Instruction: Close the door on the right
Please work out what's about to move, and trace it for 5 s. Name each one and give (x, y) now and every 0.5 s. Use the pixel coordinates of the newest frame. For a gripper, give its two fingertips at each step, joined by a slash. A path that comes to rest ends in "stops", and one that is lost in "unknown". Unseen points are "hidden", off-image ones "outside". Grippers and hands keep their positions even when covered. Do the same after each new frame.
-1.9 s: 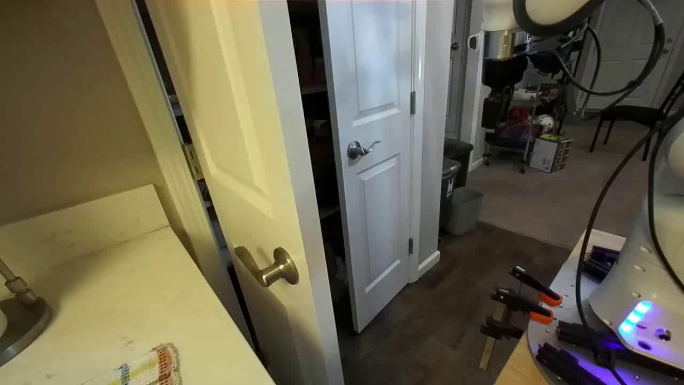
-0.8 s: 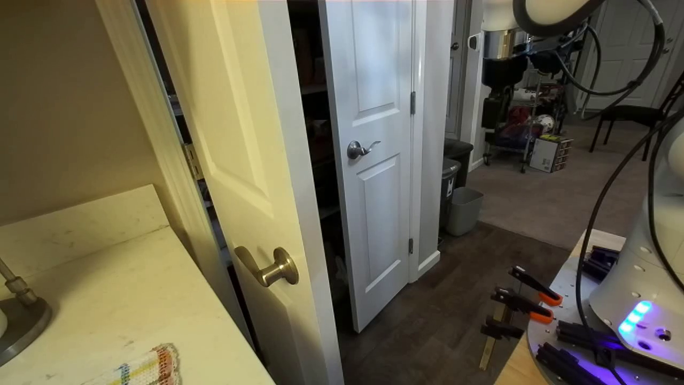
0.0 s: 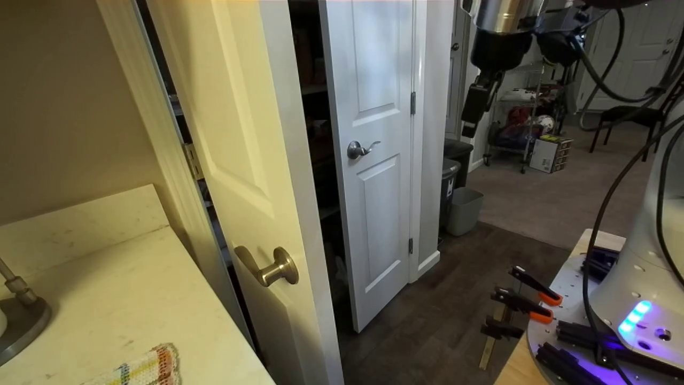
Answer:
gripper: (484, 111)/(469, 134) (456, 119)/(438, 149) (406, 120)/(388, 147) (377, 139)/(354, 155) (364, 142)/(339, 151) (361, 147)/(340, 156) (361, 149)/(340, 158) (332, 125)/(298, 125) (303, 93)/(247, 86) (278, 56)/(208, 51) (278, 35)/(203, 31)

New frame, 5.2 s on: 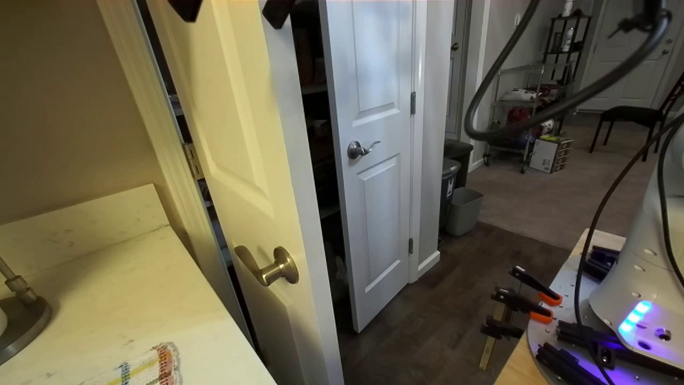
white panel door with lever handle: (254, 175) (254, 175) (257, 175) (262, 175) (268, 175) (273, 175) (273, 175) (274, 175) (279, 175) stops
gripper: (269, 19)/(186, 9) outside outside outside outside outside outside outside outside outside outside/(345, 22)

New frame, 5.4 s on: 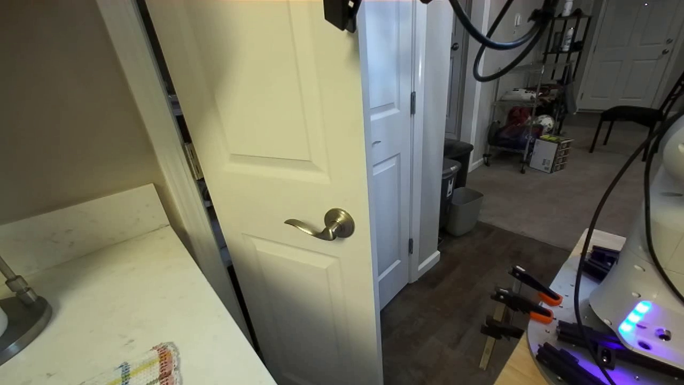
white panel door with lever handle: (284, 175) (286, 175) (287, 175) (287, 176) (286, 176) (285, 176) (284, 176) (279, 175) (275, 173) (271, 172) (270, 171)
gripper: outside/(350, 22) outside/(352, 28) outside/(353, 40) (380, 11)/(354, 46) (381, 17)/(356, 50) (380, 17)/(356, 50) (389, 1)/(365, 35) outside/(354, 31) (353, 17)/(334, 47) (344, 21)/(326, 48) (343, 23)/(324, 50)

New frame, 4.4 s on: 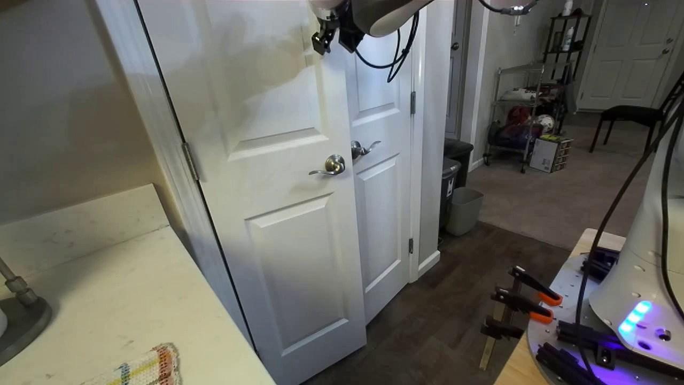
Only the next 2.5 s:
gripper: (345, 20)/(327, 48) (343, 23)/(325, 50) (342, 24)/(325, 50) (342, 31)/(325, 57) (338, 46)/(314, 67) unknown

